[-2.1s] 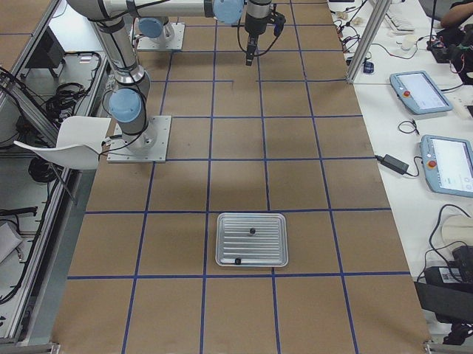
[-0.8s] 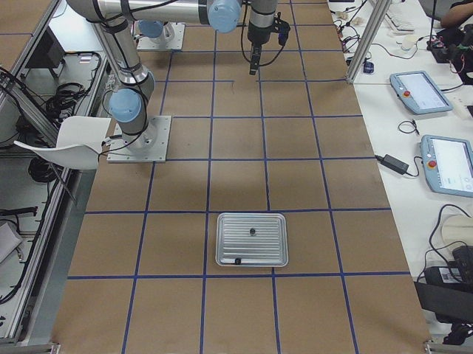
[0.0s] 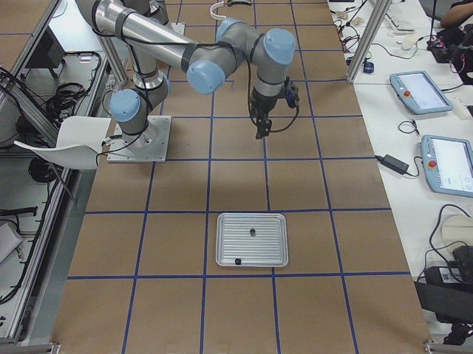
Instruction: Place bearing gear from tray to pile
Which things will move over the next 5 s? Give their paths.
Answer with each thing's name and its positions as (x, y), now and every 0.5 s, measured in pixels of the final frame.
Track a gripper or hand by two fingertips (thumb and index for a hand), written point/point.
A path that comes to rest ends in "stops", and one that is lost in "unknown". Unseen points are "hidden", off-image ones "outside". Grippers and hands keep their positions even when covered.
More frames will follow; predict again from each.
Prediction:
small black bearing gear: (253, 231) (253, 231) (253, 231) (253, 231) (254, 232) (255, 235) (259, 220) (266, 180) (273, 141) (273, 106) (260, 80)
robot's right gripper: (253, 118)/(259, 139) (253, 175)/(257, 199) (258, 207)/(259, 230) (257, 218)/(258, 239) (257, 220)/(257, 240) (253, 225)/(254, 239) (253, 228)/(253, 234) (258, 210)/(258, 215) (275, 152)/(275, 157) (274, 94)/(274, 98) (257, 68)/(256, 72)

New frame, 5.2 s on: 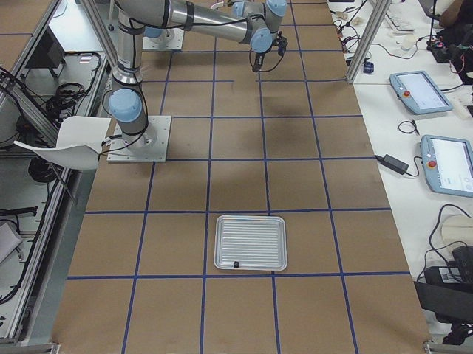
small black bearing gear: (255, 71) (246, 74) (240, 77) (239, 77) hidden hidden (239, 77) stops
robot's left gripper: outside outside outside outside (247, 15)/(248, 24) (242, 43)/(243, 52) (236, 60)/(236, 70) (235, 66)/(235, 77) (239, 71)/(240, 81) (240, 73)/(241, 81) (239, 76)/(240, 79)
robot's right gripper: (250, 68)/(250, 72) (241, 74)/(241, 77) (240, 73)/(239, 80) (251, 73)/(252, 86) (265, 97)/(270, 110) (261, 139)/(271, 154) (243, 179)/(260, 194) (234, 220)/(255, 232) (231, 240)/(253, 250) (225, 254)/(248, 263) (225, 259)/(248, 267)

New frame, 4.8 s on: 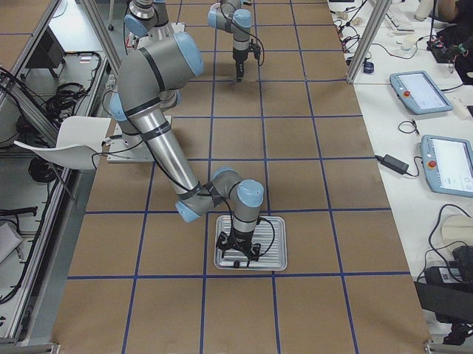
small black bearing gear: (236, 264) (236, 264) (239, 260) (245, 248) (251, 232) (261, 172) (267, 117) (256, 82) (249, 74) (245, 76) (240, 77)
robot's left gripper: (239, 76)/(240, 80) (241, 72)/(241, 75) (249, 50)/(250, 53) (250, 19)/(250, 21) (243, 4)/(243, 6) (241, 9)/(241, 11) (240, 8)/(240, 11) outside/(244, 6) outside/(255, 7) (258, 6)/(258, 12) (260, 13)/(261, 20)
robot's right gripper: (224, 258)/(247, 266) (226, 259)/(248, 266) (232, 263)/(241, 266) (235, 257)/(241, 259) (253, 223)/(259, 225) (267, 156)/(271, 160) (265, 96)/(267, 100) (254, 73)/(255, 76) (246, 71)/(246, 75) (241, 74)/(242, 77) (246, 68)/(248, 80)

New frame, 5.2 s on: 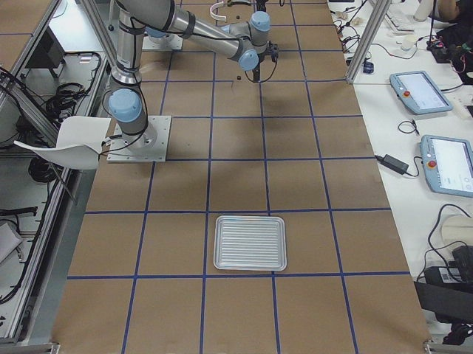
ribbed metal tray: (251, 243) (251, 243) (251, 243) (251, 243) (251, 243) (251, 243) (251, 243) (251, 243) (251, 243) (251, 231) (253, 196)
hand on the left: outside outside outside outside outside outside outside outside outside (260, 267)/(256, 257) (264, 227)/(260, 217)
robot's left gripper: (259, 17)/(261, 25) (257, 34)/(262, 42) (250, 58)/(254, 67) (238, 71)/(242, 81) (239, 72)/(241, 81) (238, 72)/(240, 80) (240, 73)/(241, 76) (249, 55)/(250, 58) (255, 24)/(255, 26) (253, 7)/(253, 9) (250, 2)/(250, 5)
robot's right gripper: (252, 68)/(253, 81) (255, 68)/(255, 83) (246, 62)/(243, 78) (245, 61)/(242, 76) (245, 57)/(242, 71) (244, 55)/(241, 70) stops

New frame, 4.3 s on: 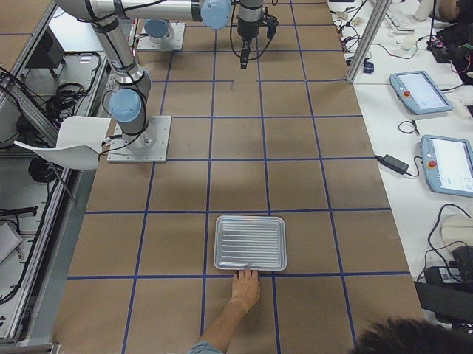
ribbed metal tray: (251, 243) (253, 207) (255, 172) (256, 164) (256, 184) (256, 206) (256, 226) stops
hand on the left: (259, 281)/(255, 271) (263, 241)/(259, 231) (267, 200)/(262, 191) (268, 189)/(263, 180) (266, 208)/(262, 200) (265, 231)/(261, 223) (265, 251)/(261, 243) outside outside outside outside
robot's left gripper: (254, 11)/(254, 13) (251, 3)/(251, 5) (250, 2)/(250, 5) (248, 1)/(248, 3) (248, 5)/(248, 6) (245, 7)/(245, 9) (243, 9)/(244, 11) (242, 11)/(242, 13) (242, 10)/(243, 13) outside/(249, 5) outside

